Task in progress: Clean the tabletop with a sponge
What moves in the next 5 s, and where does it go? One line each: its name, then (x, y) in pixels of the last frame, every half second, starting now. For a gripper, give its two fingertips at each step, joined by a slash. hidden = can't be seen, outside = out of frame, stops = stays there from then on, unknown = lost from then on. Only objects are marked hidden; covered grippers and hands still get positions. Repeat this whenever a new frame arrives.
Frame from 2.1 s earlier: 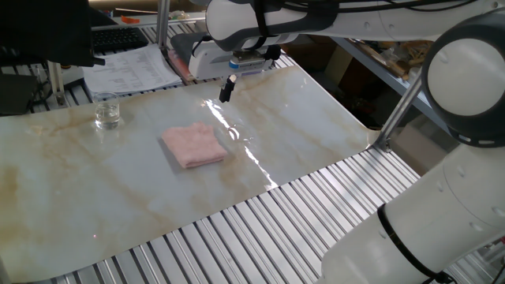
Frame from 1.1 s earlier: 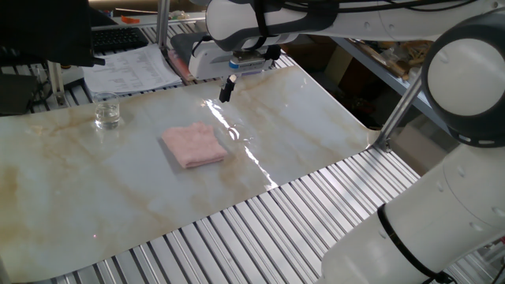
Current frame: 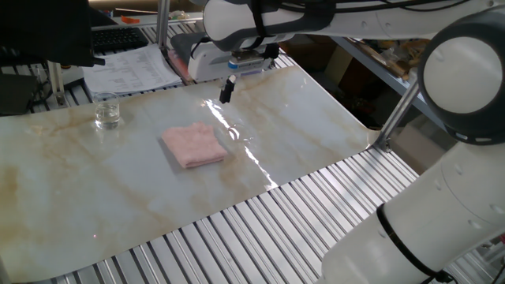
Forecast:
gripper: (225, 101)/(225, 101) (221, 107)/(221, 107) (218, 112)/(218, 112) (214, 118)/(214, 118) (213, 118)/(213, 118) (215, 118)/(215, 118) (216, 119)/(216, 119) (209, 123)/(209, 123) (205, 128)/(205, 128) (202, 132)/(202, 132) (196, 136)/(196, 136)

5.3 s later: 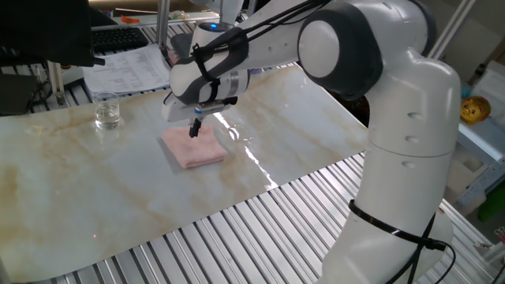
gripper: (194, 136)/(194, 136) (193, 139)/(193, 139) (194, 140)/(194, 140) (195, 140)/(195, 140) (195, 141)/(195, 141) (195, 142)/(195, 142) (195, 143)/(195, 143) (195, 143)/(195, 143) (195, 143)/(195, 143) (206, 138)/(183, 147) (206, 140)/(183, 148)

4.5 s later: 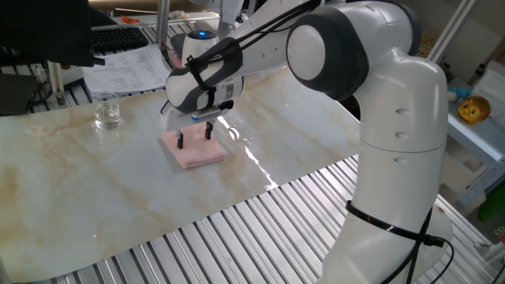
pink cloth: (194, 145) (195, 145) (195, 145) (195, 146) (196, 146) (196, 146) (196, 146) (196, 146) (196, 146) (203, 140) (210, 134)
gripper: (203, 140)/(186, 146) (206, 139)/(183, 148) (206, 141)/(183, 149) (206, 141)/(182, 150) (206, 141)/(183, 150) (206, 141)/(183, 150) (206, 141)/(183, 150) (206, 141)/(183, 150) (206, 141)/(183, 150) (198, 141)/(197, 141) (205, 133)/(204, 133)

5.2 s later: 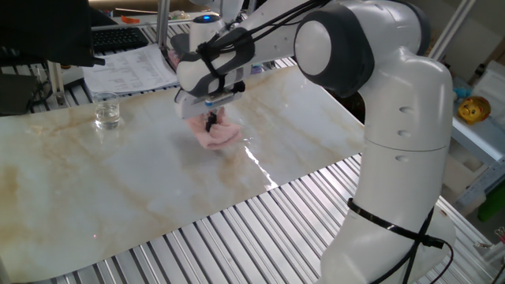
pink cloth: (213, 131) (227, 126) (242, 125) (245, 131) (244, 134) (234, 135) (228, 135) (226, 132) (227, 134) (233, 134) (241, 133)
gripper: (214, 129)/(212, 130) (230, 124)/(229, 125) (242, 124)/(241, 124) (244, 132)/(243, 132) (243, 135)/(242, 136) (234, 136)/(233, 136) (225, 134)/(224, 135) (225, 130)/(224, 131) (226, 135)/(225, 136) (229, 135)/(228, 135) (240, 135)/(239, 135)

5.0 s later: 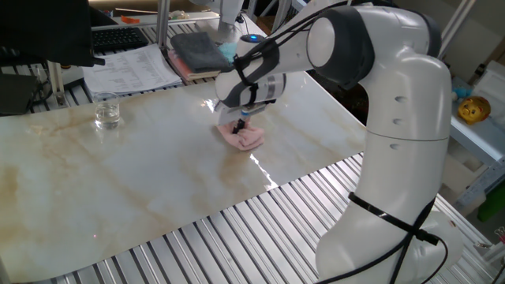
pink cloth: (241, 133) (254, 136) (255, 137) (244, 139) (241, 139) (240, 139) (239, 139) (242, 136) (243, 135) (236, 135) (219, 136)
gripper: (240, 135)/(239, 135) (253, 136)/(252, 137) (253, 138)/(252, 138) (245, 139)/(244, 139) (234, 140)/(233, 141) (232, 143)/(231, 143) (237, 140)/(236, 140) (239, 137)/(238, 138) (240, 137)/(239, 137) (236, 136)/(235, 137) (219, 137)/(218, 137)

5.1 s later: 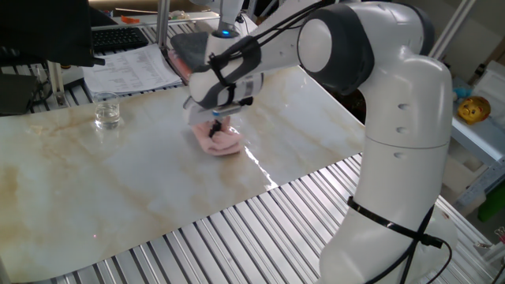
pink cloth: (215, 136) (210, 141) (223, 144) (237, 144) (245, 140) (250, 134) (252, 132) (251, 132) (241, 125) (227, 117) (226, 115)
gripper: (215, 137)/(214, 137) (208, 142)/(207, 143) (221, 145)/(220, 145) (235, 145)/(234, 146) (243, 141)/(242, 142) (251, 134)/(250, 134) (255, 132)/(254, 132) (253, 131)/(252, 132) (239, 126)/(238, 126) (226, 116)/(225, 117) (231, 114)/(230, 115)

